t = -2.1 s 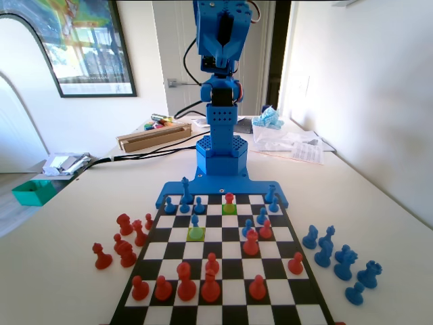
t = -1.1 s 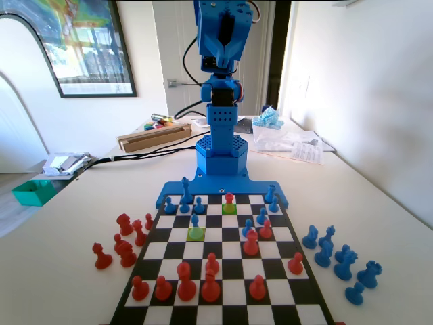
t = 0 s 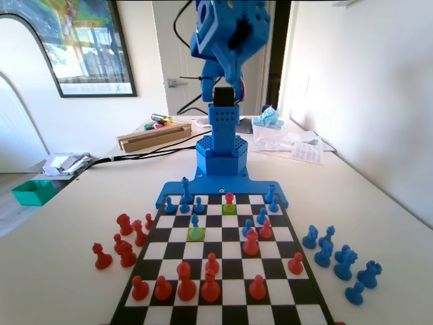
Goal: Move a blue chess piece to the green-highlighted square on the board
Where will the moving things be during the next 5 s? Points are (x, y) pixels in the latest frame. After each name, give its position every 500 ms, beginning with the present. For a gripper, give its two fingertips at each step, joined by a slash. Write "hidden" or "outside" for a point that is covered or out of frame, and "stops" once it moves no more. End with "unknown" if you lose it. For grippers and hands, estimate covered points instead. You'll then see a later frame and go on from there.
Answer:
red rook chess piece: (229, 203) (229, 203) (229, 203) (229, 203) (229, 203) (229, 203) (229, 203) (229, 203) (229, 203) (227, 196) (194, 173)
gripper: (230, 104)/(230, 104) (209, 151)/(209, 151) (203, 187)/(206, 185) (217, 203)/(224, 198) (227, 208)/(234, 203) (232, 209)/(238, 204) (230, 212)/(237, 207) (228, 216)/(235, 211) (229, 217)/(232, 215) (225, 214)/(228, 213) (200, 185)/(203, 184)

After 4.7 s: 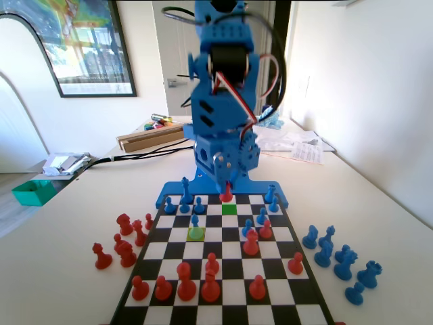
red rook chess piece: (226, 192) (173, 160) (135, 156) (122, 192) (132, 199) (140, 206) stops
gripper: (223, 206)/(226, 204) (173, 172)/(177, 171) (130, 162)/(134, 162) (120, 203)/(123, 203) (133, 215)/(136, 215) (136, 219)/(139, 219) (138, 221)/(146, 222) (135, 215)/(146, 214) (152, 201)/(162, 200) (177, 232)/(191, 230) (194, 242)/(206, 239)

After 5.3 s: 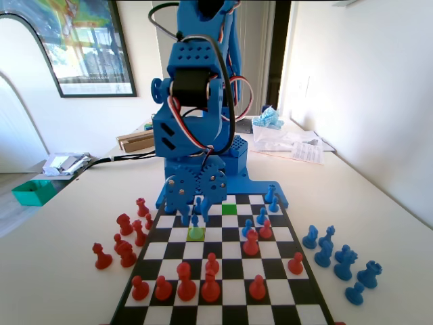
blue bishop chess piece: (196, 227) (196, 227) (195, 227) (201, 221) (219, 207) (225, 204) (227, 204) stops
gripper: (193, 241)/(205, 239) (192, 240)/(201, 238) (193, 241)/(196, 241) (195, 234)/(197, 233) (216, 219)/(218, 218) (227, 213)/(229, 212) (229, 213)/(231, 213) (228, 215)/(236, 212) (226, 213)/(236, 211) (216, 179)/(220, 178) (203, 105)/(203, 105)

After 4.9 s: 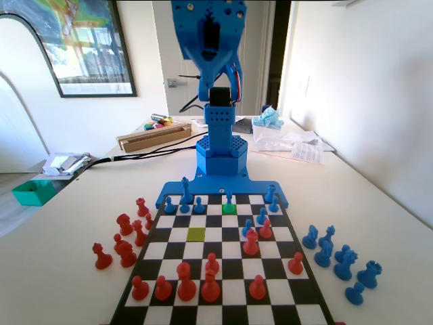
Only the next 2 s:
gripper: (203, 114)/(203, 114) (206, 93)/(206, 93) (216, 86)/(216, 86) (216, 82)/(216, 82) (216, 82)/(216, 82)

